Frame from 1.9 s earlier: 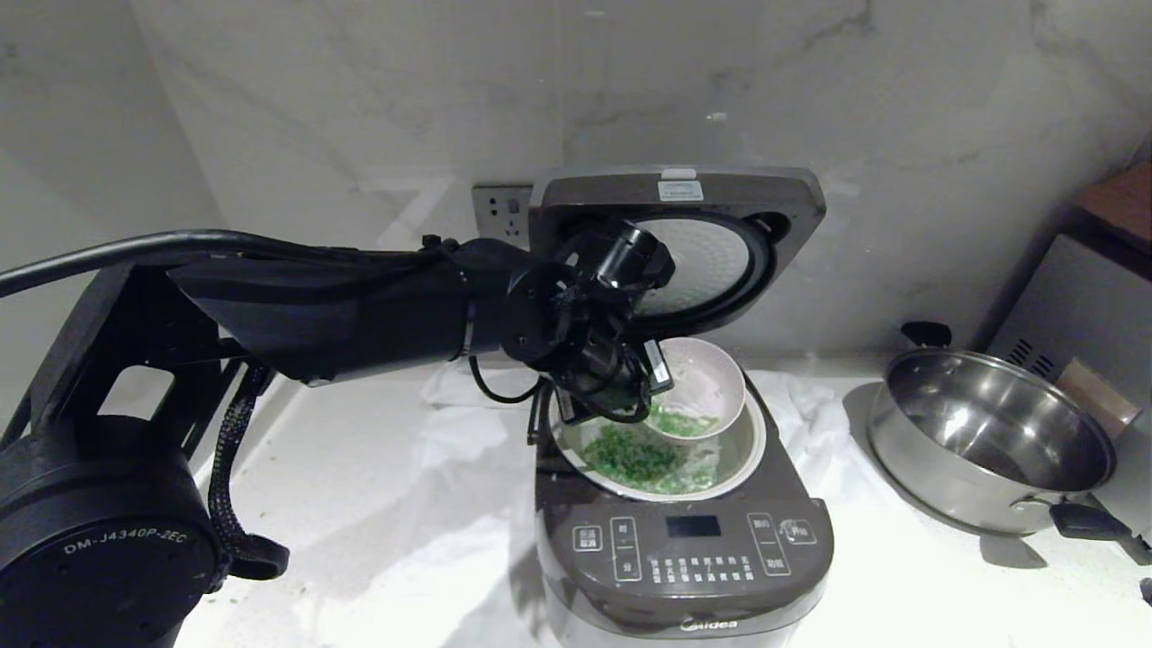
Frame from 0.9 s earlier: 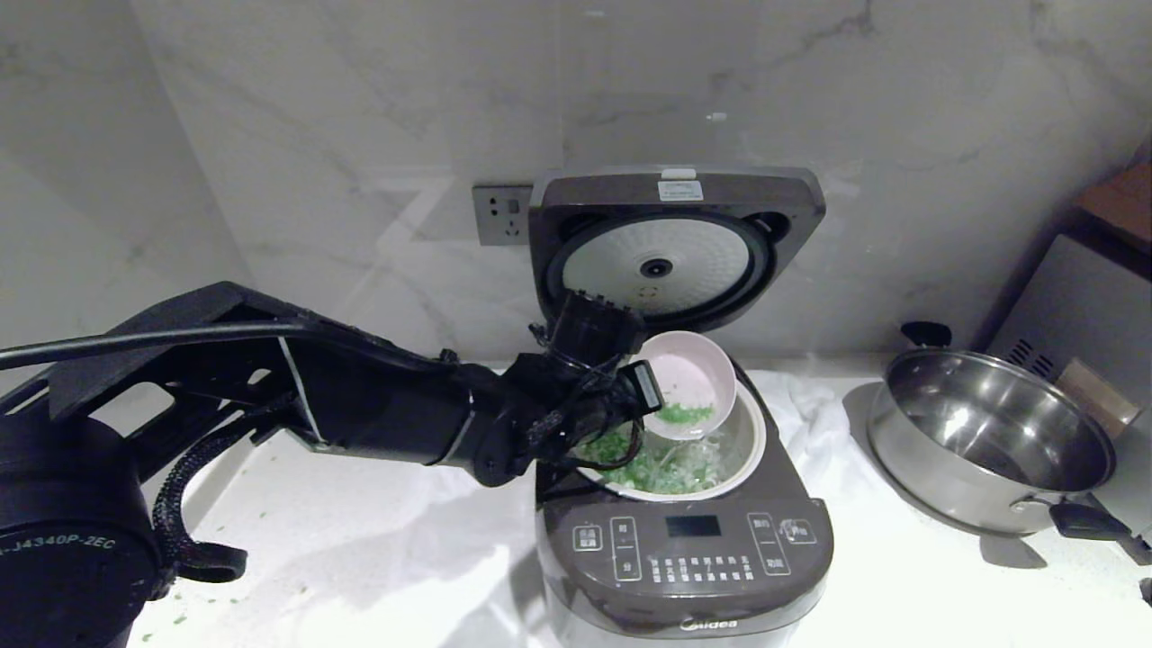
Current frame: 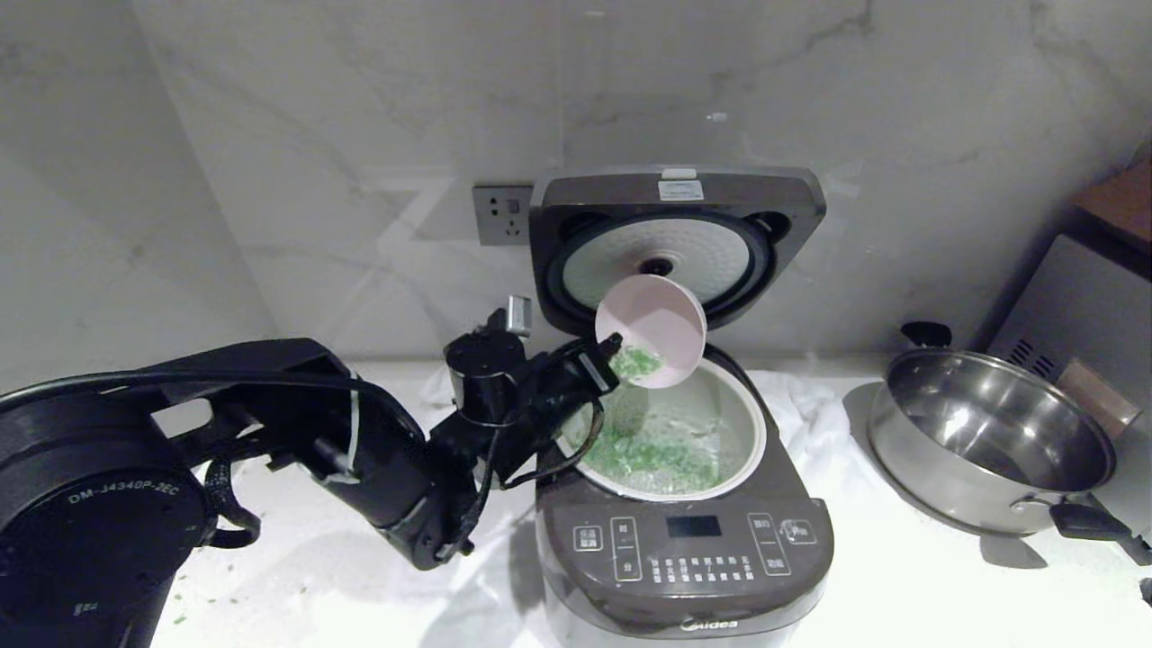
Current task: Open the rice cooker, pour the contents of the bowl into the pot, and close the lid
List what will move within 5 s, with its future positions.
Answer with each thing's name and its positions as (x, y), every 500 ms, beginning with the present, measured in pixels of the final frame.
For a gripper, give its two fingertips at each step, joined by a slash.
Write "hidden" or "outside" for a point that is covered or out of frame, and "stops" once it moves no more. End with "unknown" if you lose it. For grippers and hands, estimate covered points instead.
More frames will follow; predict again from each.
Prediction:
pink bowl: (650, 331) (659, 337) (661, 342) (664, 347) (665, 352) (657, 355) (650, 359) (607, 366) (550, 373) (463, 401) (361, 445)
robot's left gripper: (617, 343)/(619, 342) (619, 344)/(621, 343) (619, 341)/(620, 340) (621, 355)/(623, 354) (627, 363)/(629, 362) (628, 352)/(630, 352) (615, 352)/(617, 351) (567, 353)/(570, 353) (514, 374)/(516, 374) (414, 406)/(417, 406) (311, 448)/(314, 448)

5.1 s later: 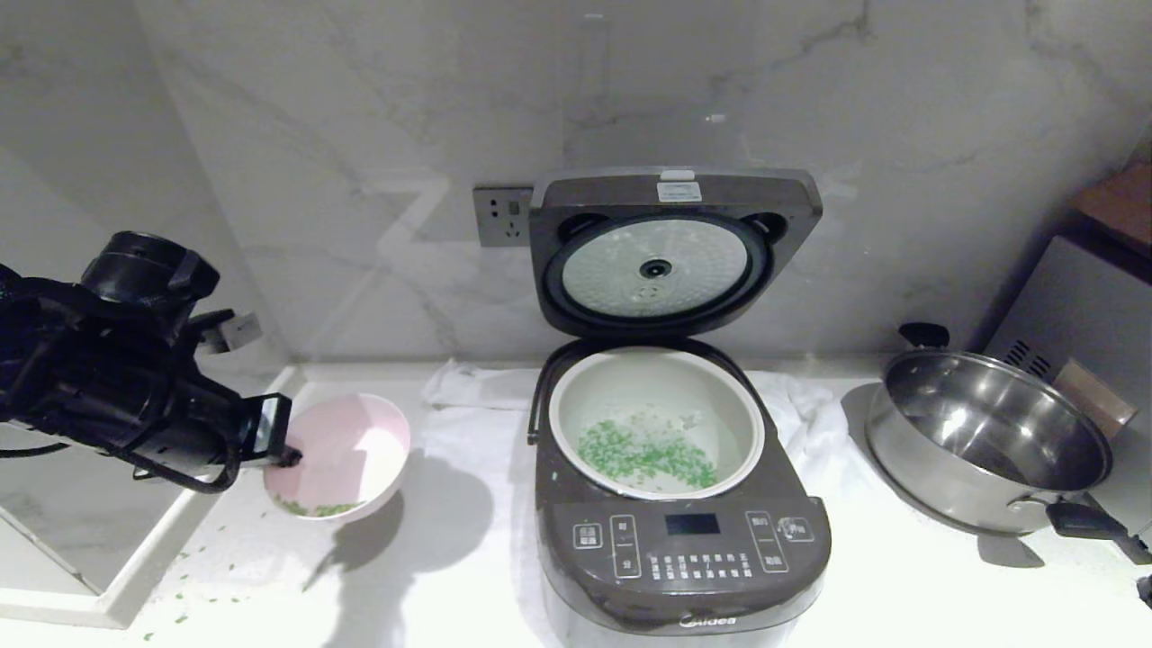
pink bowl: (337, 457) (294, 520) (241, 541) (214, 573) (190, 607) (179, 626) (178, 632) stops
robot's left gripper: (291, 464)/(294, 464) (242, 533)/(246, 532) (192, 564)/(196, 562) (172, 630)/(175, 629) outside outside outside outside/(153, 634) (132, 633)/(231, 609) (234, 516)/(324, 512) (325, 463)/(410, 461)

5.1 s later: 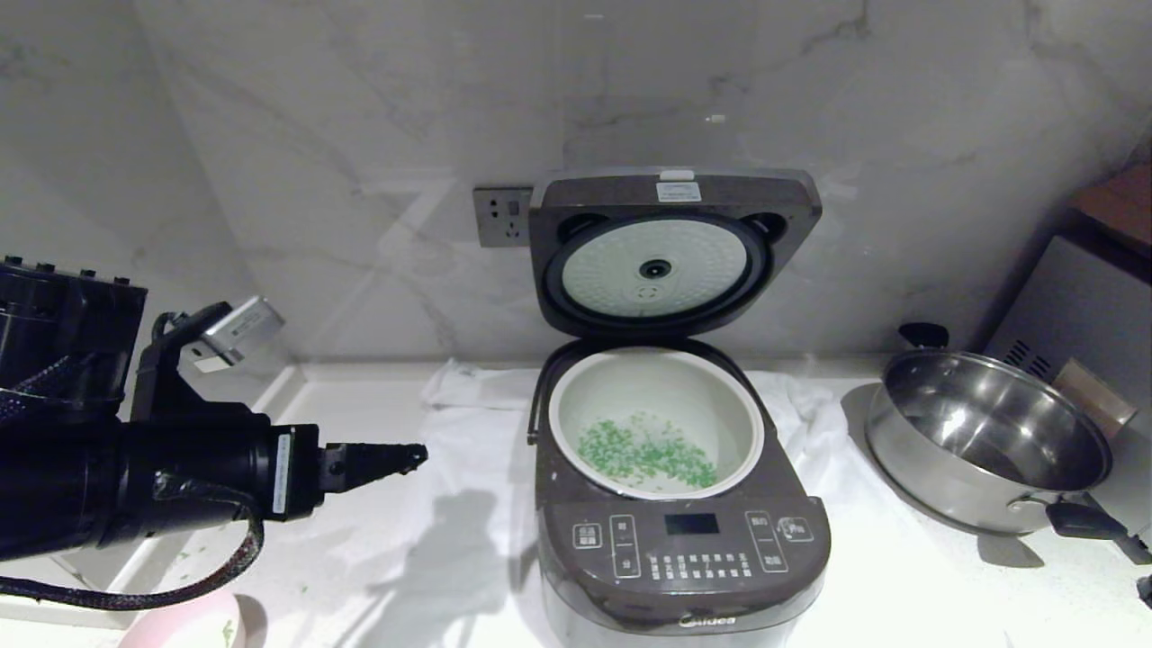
rice cooker lid: (670, 252) (670, 252) (670, 252) (670, 252) (670, 252) (670, 254) (670, 255) (670, 261) (673, 287) (680, 305) (676, 273)
robot's left gripper: (332, 457)/(417, 456) (341, 413)/(432, 411) (375, 335)/(409, 332) (424, 227)/(427, 226) (532, 111)/(535, 109) (583, 141)/(586, 140) (582, 143)/(585, 142) (580, 184)/(583, 183) (562, 247)/(565, 246) (537, 320)/(540, 320) (520, 325)/(523, 324)

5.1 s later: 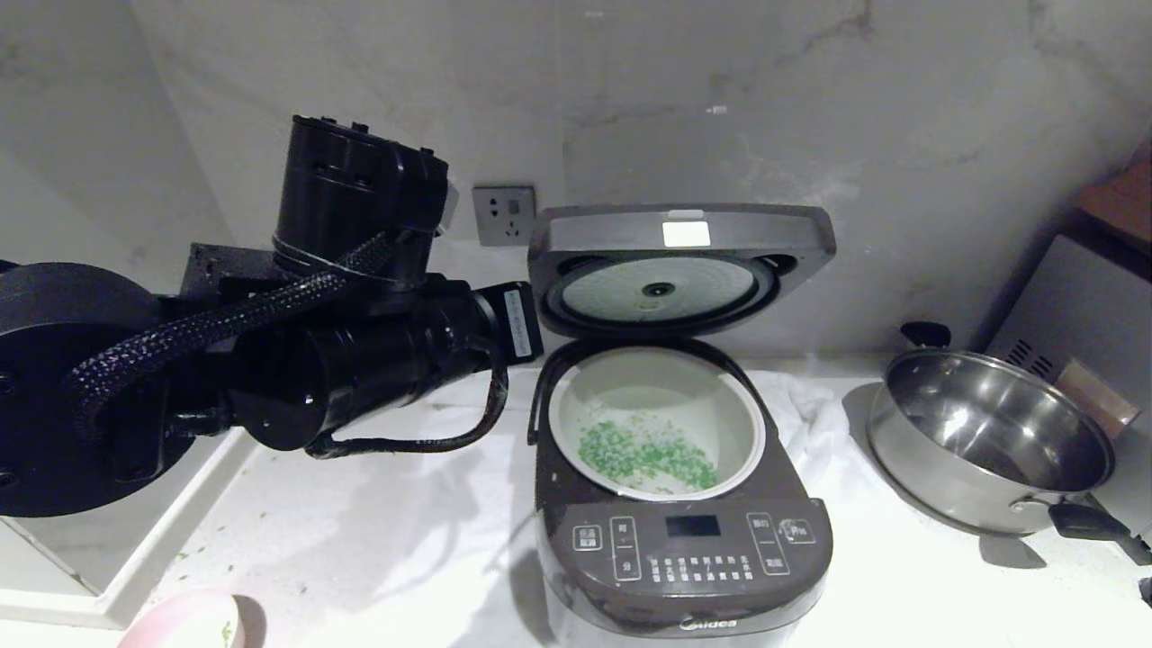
rice cooker lid: (675, 268) (675, 268) (677, 284) (681, 314) (684, 335) (684, 357) (684, 363) (681, 402) (680, 409) stops
robot's left gripper: (517, 322)/(520, 321) (497, 145)/(500, 143) (604, 172)/(607, 171) (613, 258)/(617, 257) (582, 299)/(585, 299) (579, 344)/(582, 344) (578, 349)/(582, 349) (570, 347)/(573, 347) (561, 411)/(564, 412) (554, 421)/(558, 422) (557, 425)/(560, 425)
robot's right gripper: outside outside outside outside outside (991, 216)/(992, 217) (800, 317)/(802, 317) (771, 393)/(772, 394) (770, 410)/(772, 410) (738, 419)/(739, 420) (734, 433)/(735, 433)

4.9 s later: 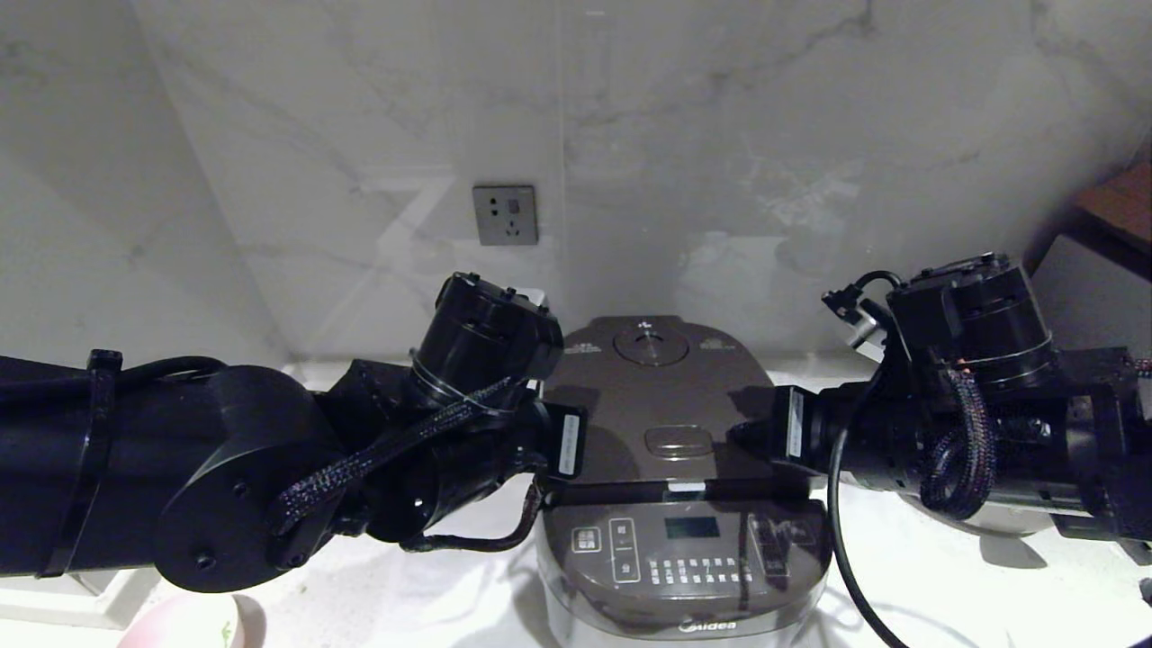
robot's left gripper: (556, 423)/(559, 424) (563, 433)/(566, 434) (566, 445)/(569, 446) (567, 421)/(571, 422) (566, 401)/(569, 401) (539, 399)/(542, 399) (346, 399)/(350, 400) outside outside outside outside
robot's right gripper: (735, 431)/(737, 432) (730, 439)/(731, 440) (726, 451)/(727, 451) (727, 437)/(728, 437) (730, 420)/(732, 420) (740, 418)/(742, 418) (775, 421)/(777, 422) (806, 407)/(807, 407) (818, 399)/(819, 399) (819, 405)/(821, 406) (828, 416)/(829, 417)

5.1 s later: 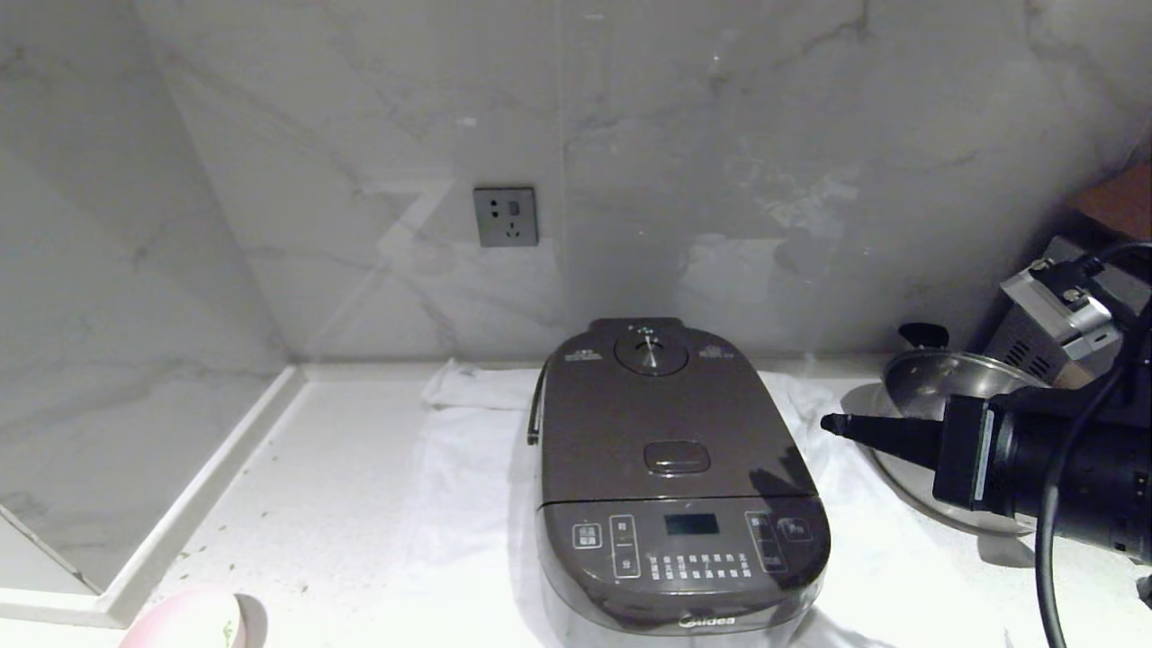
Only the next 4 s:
robot's right gripper: (828, 420)/(829, 420) (795, 456)/(797, 456) (749, 493)/(751, 493) (748, 497)/(749, 497) (787, 532)/(788, 532) (800, 520)/(801, 520) (790, 516)/(791, 516) (779, 528)/(781, 528) (794, 505)/(796, 505)

